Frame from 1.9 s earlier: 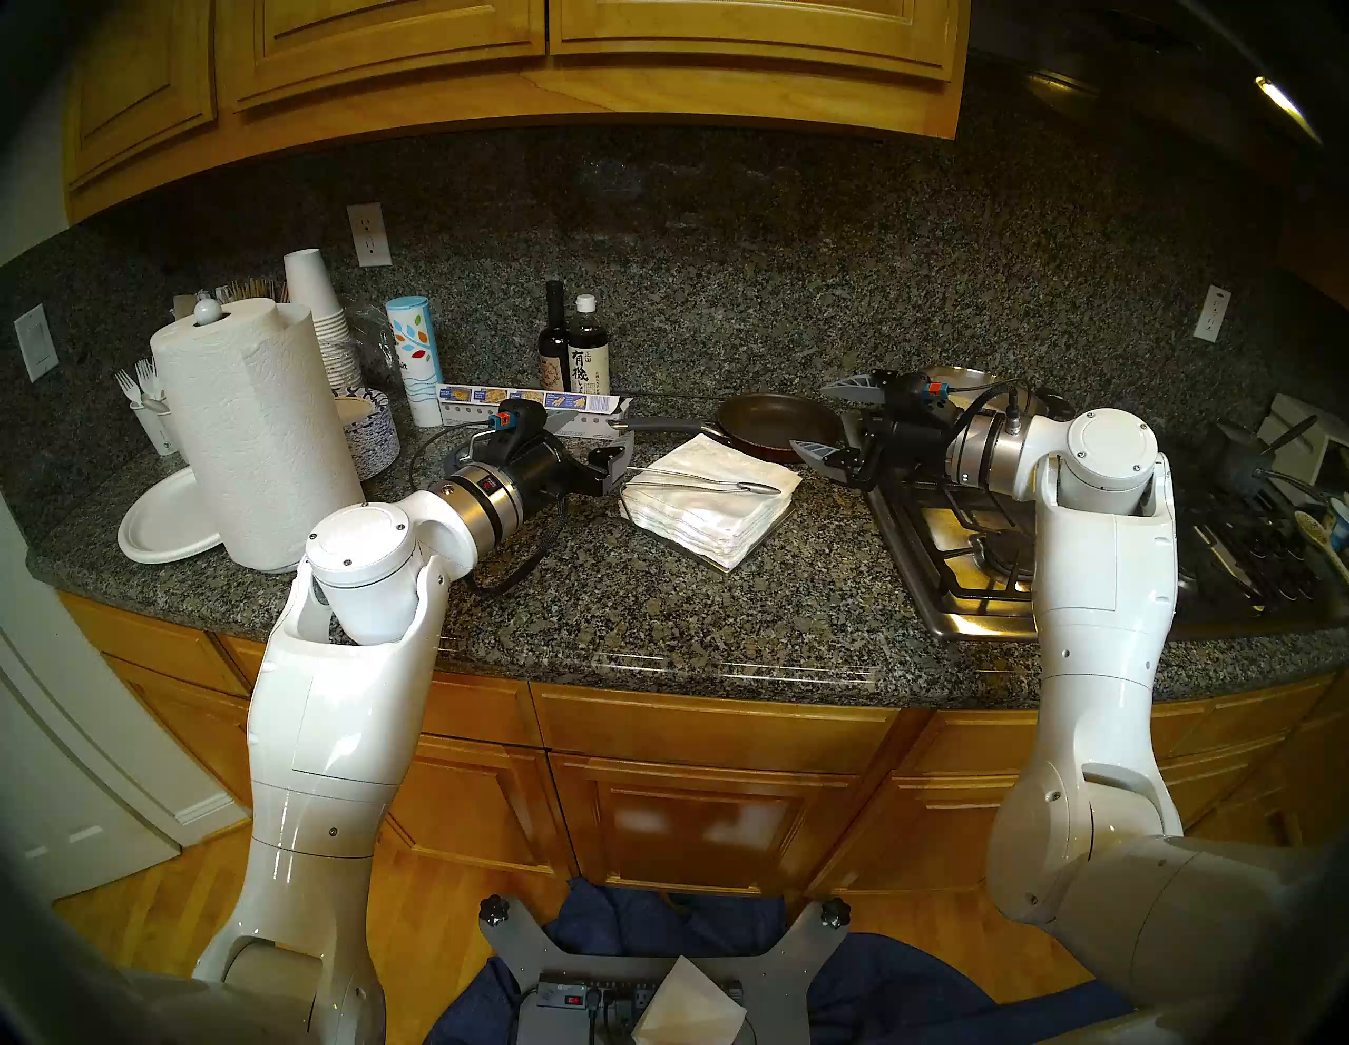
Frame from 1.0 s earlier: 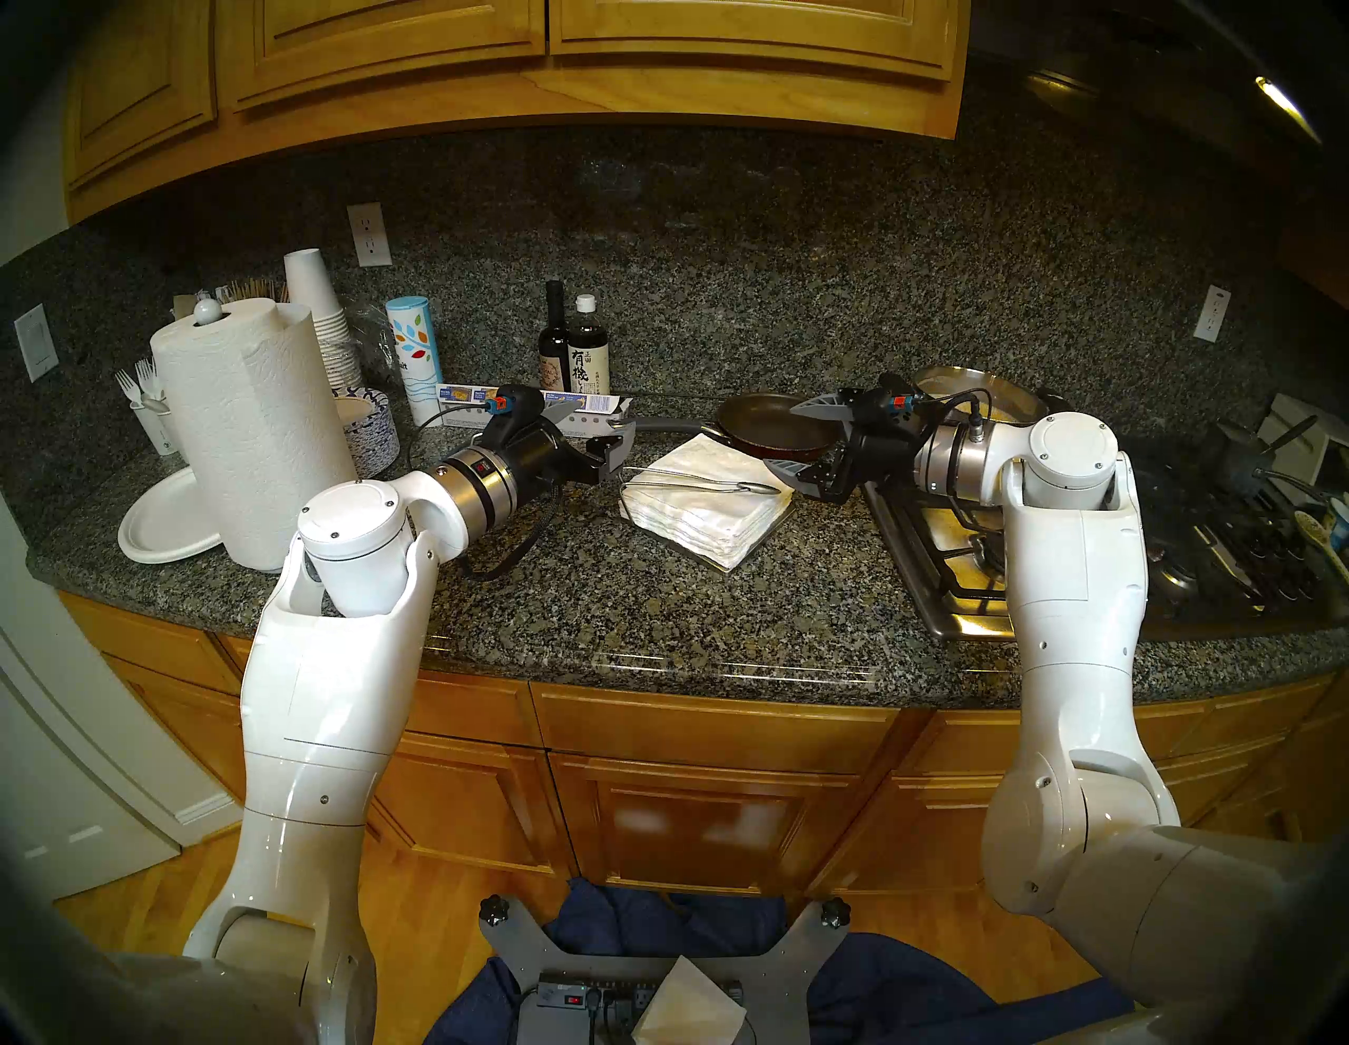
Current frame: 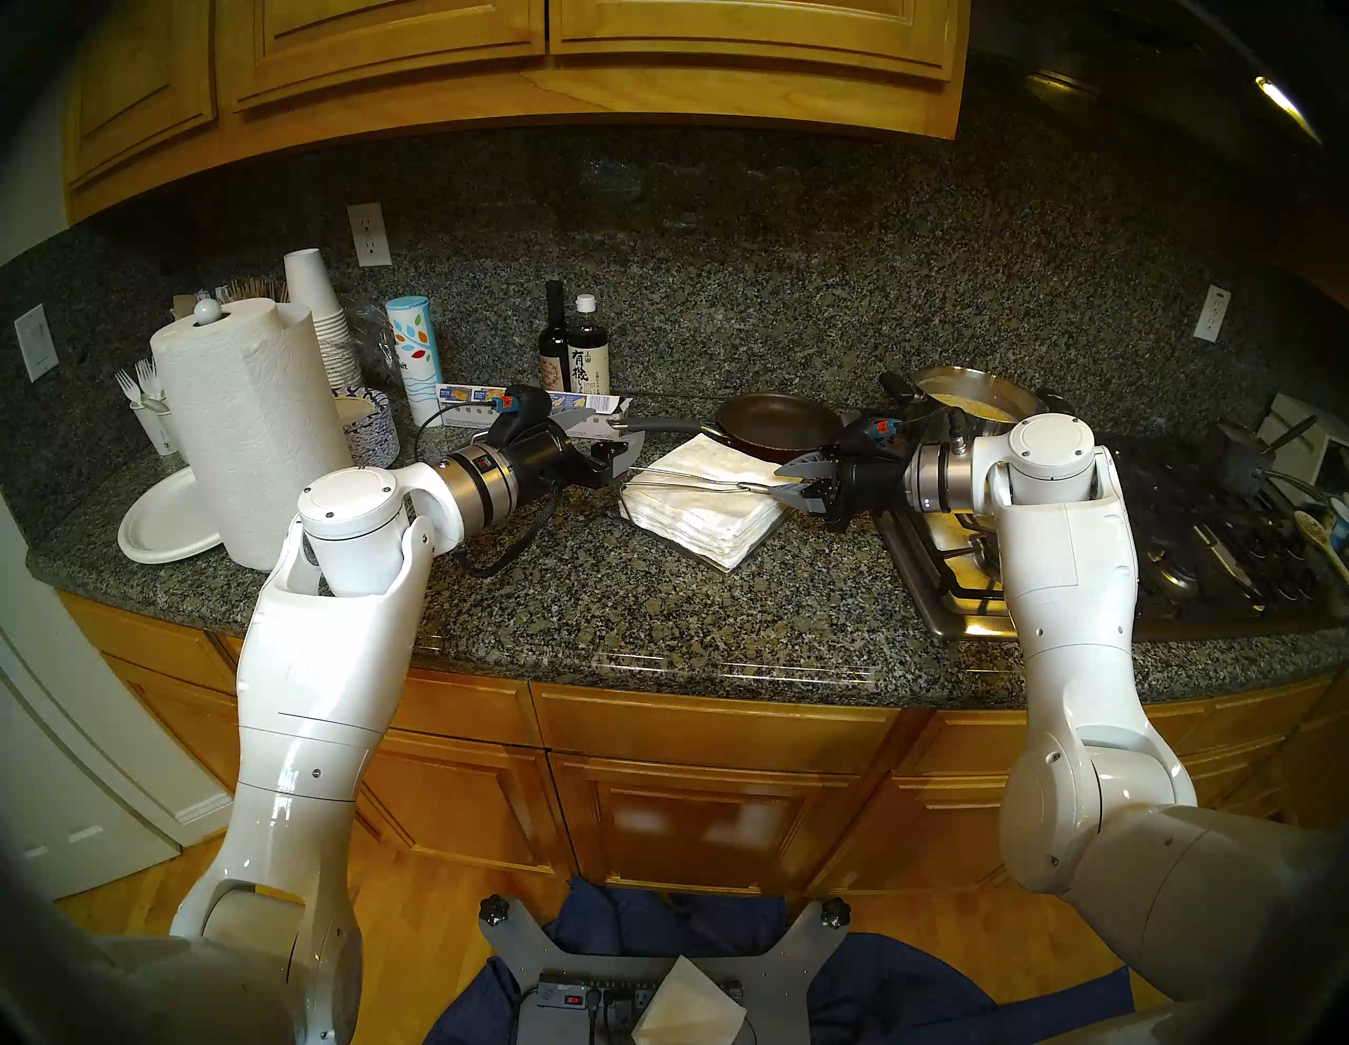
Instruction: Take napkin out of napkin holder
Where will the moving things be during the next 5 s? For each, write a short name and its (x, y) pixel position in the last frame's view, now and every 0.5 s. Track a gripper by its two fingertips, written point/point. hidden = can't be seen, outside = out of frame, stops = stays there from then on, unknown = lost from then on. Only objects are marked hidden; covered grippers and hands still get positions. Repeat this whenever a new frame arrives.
metal wire arm of napkin holder: (702, 482) (702, 482) (702, 482) (702, 480) (697, 468) (688, 456) (678, 447) (667, 439) (654, 433) (641, 430) (634, 430)
robot's left gripper: (570, 416)/(620, 440) (566, 415)/(617, 439) (565, 415)/(615, 439) (566, 415)/(616, 439) (586, 432)/(634, 460) (611, 443)/(657, 473) (629, 433)/(676, 467) (622, 422)/(670, 459) (611, 406)/(661, 444) (586, 402)/(640, 437) (568, 403)/(623, 437)
robot's right gripper: (807, 469)/(798, 492) (800, 476)/(792, 494) (792, 477)/(786, 494) (790, 477)/(785, 491) (784, 459)/(781, 469) (775, 440)/(772, 450) (762, 422)/(758, 433) (748, 410)/(745, 421) (751, 400)/(746, 416) (773, 397)/(763, 433) (779, 413)/(769, 447)

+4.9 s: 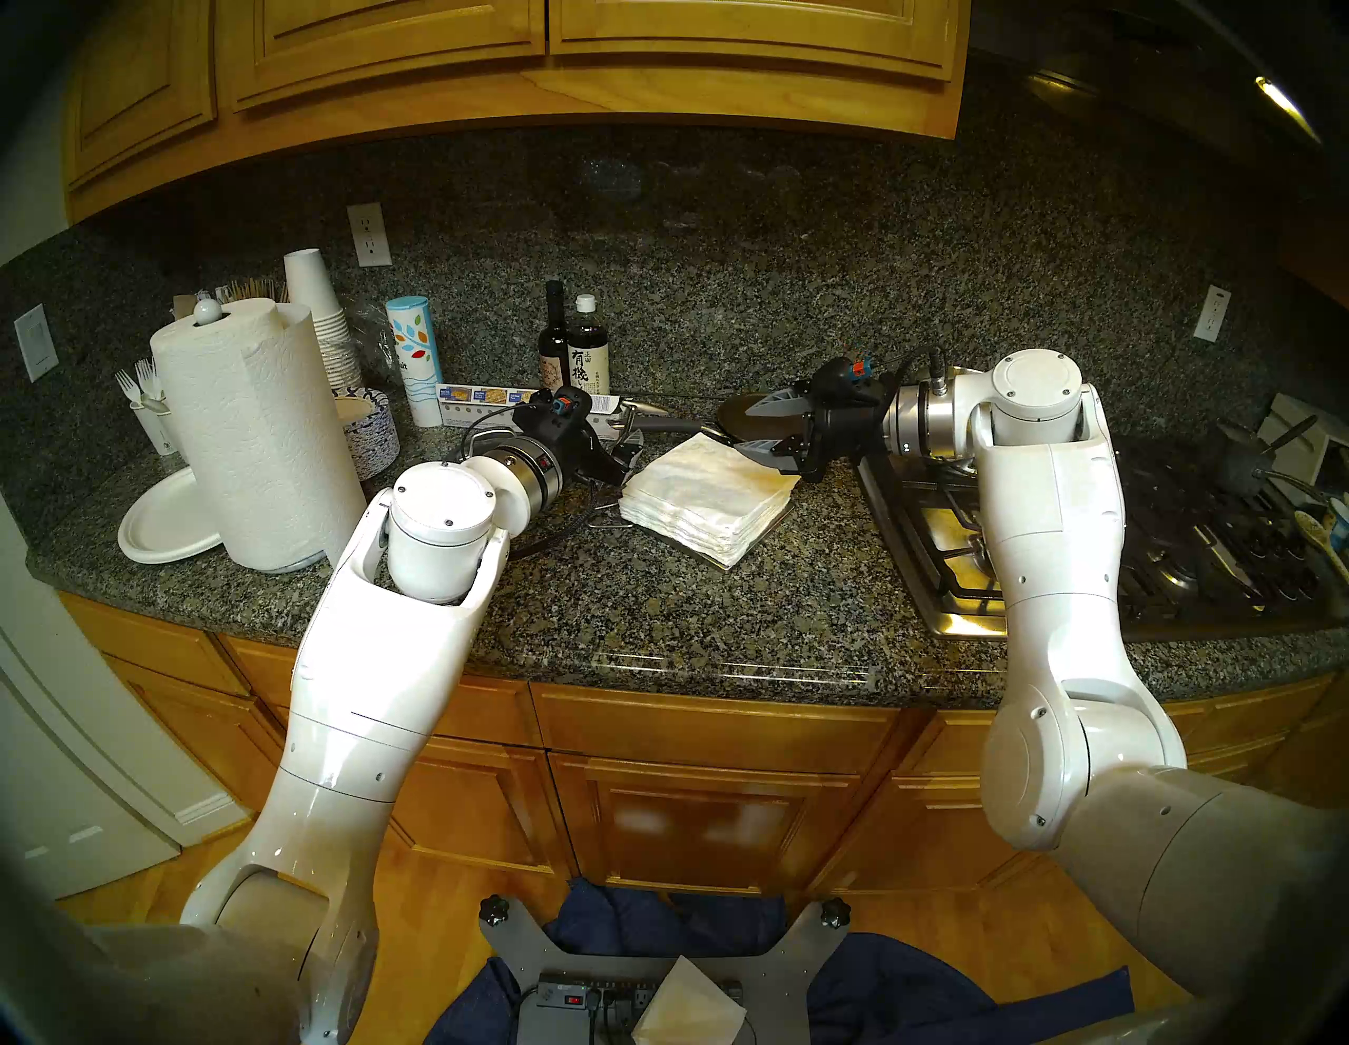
robot's left gripper: (571, 402)/(625, 437) (586, 407)/(639, 441) (531, 401)/(583, 430) (507, 407)/(560, 432) stops
robot's right gripper: (779, 410)/(769, 445) (763, 426)/(754, 459) (729, 447)/(724, 475) (698, 454)/(696, 475) (687, 467)/(685, 487) (685, 474)/(683, 494) (685, 471)/(684, 490) (687, 470)/(686, 486) (688, 467)/(686, 494) (691, 469)/(690, 487) (707, 457)/(707, 458)

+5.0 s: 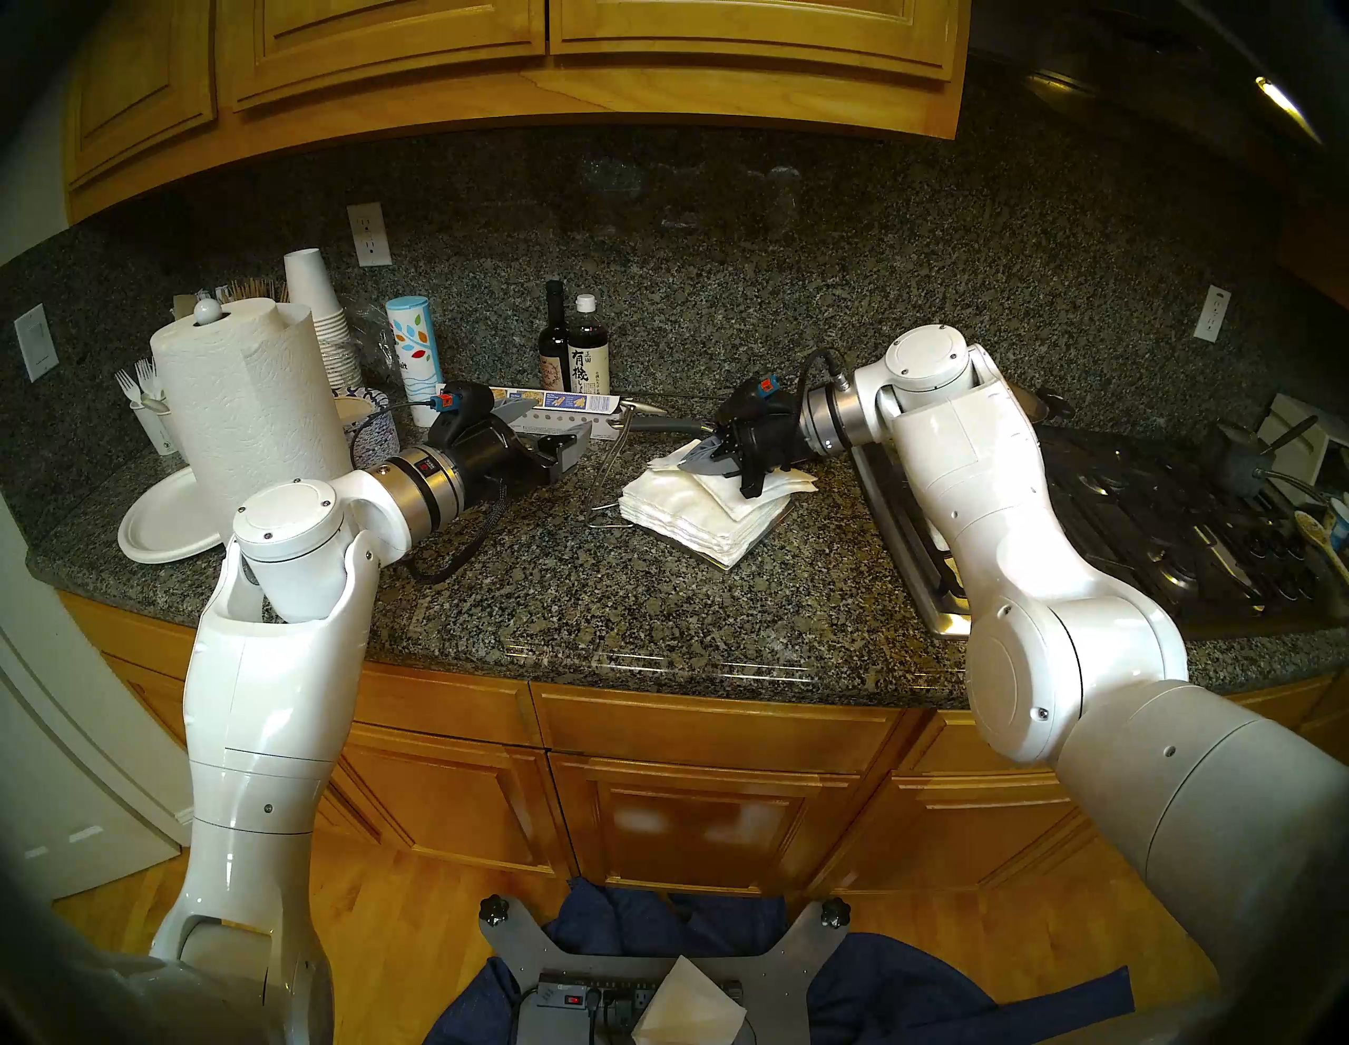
white paper napkin: (733, 476) (801, 442) (861, 443) (922, 444) (923, 478) (909, 520) (881, 544) (866, 552) stops
robot's left gripper: (512, 409)/(566, 432) (518, 410)/(571, 432) (539, 416)/(591, 439) (555, 422)/(605, 445) (555, 422)/(606, 445) (541, 424)/(591, 448) (540, 425)/(590, 449) (540, 417)/(591, 441) (525, 406)/(577, 429) (551, 420)/(588, 437) (572, 429)/(578, 432)
robot's right gripper: (707, 457)/(707, 458) (775, 398)/(775, 399) (855, 371)/(855, 372) (907, 383)/(907, 385) (901, 434)/(901, 435) (879, 494)/(879, 495) (888, 475)/(884, 486) (905, 417)/(892, 454) (853, 415)/(846, 439) (782, 436)/(781, 442) (738, 438)/(737, 442)

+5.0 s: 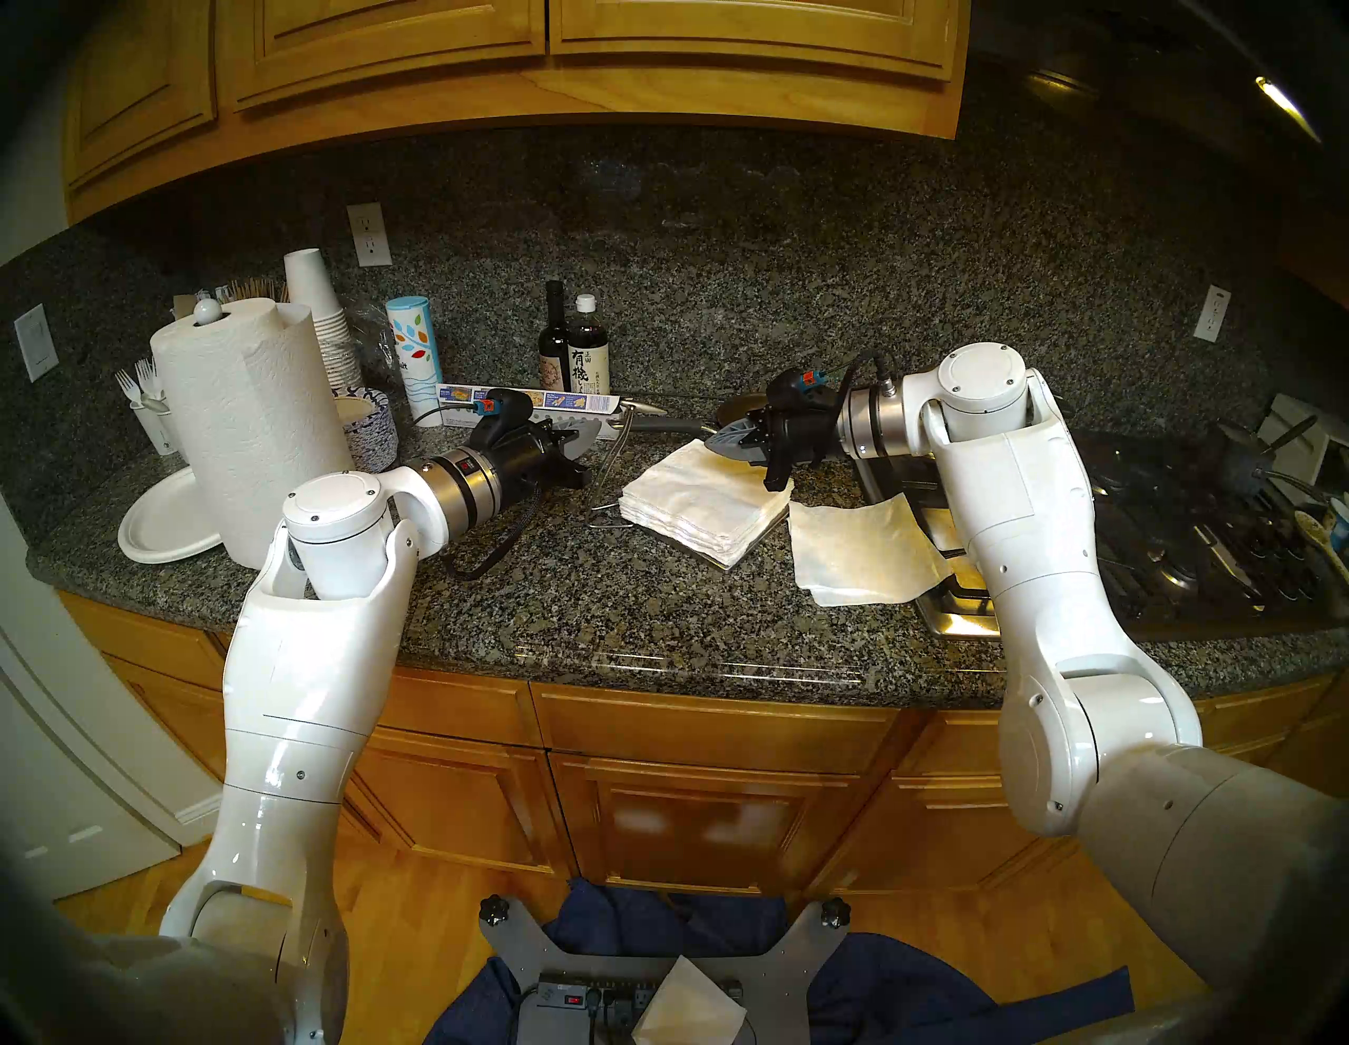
metal wire arm of napkin holder: (634, 430) (634, 430) (634, 430) (634, 430) (653, 430) (672, 438) (686, 454) (697, 474) stops
robot's left gripper: (572, 429)/(578, 432) (595, 436)/(597, 437) (597, 437)/(598, 438) (600, 440)/(602, 441) (617, 445)/(619, 446) (634, 451)/(636, 452) (646, 463)/(648, 464) (650, 456)/(652, 457) (603, 394)/(605, 395) (585, 393)/(599, 400) (567, 397)/(619, 421)
robot's right gripper: (738, 438)/(737, 442) (713, 432)/(712, 436) (697, 417)/(696, 421) (691, 401)/(690, 405) (695, 393)/(694, 397) (725, 393)/(724, 397) (762, 411)/(761, 415) (806, 380)/(804, 384) (831, 369)/(830, 373) (838, 384)/(836, 388) (838, 384)/(833, 397)

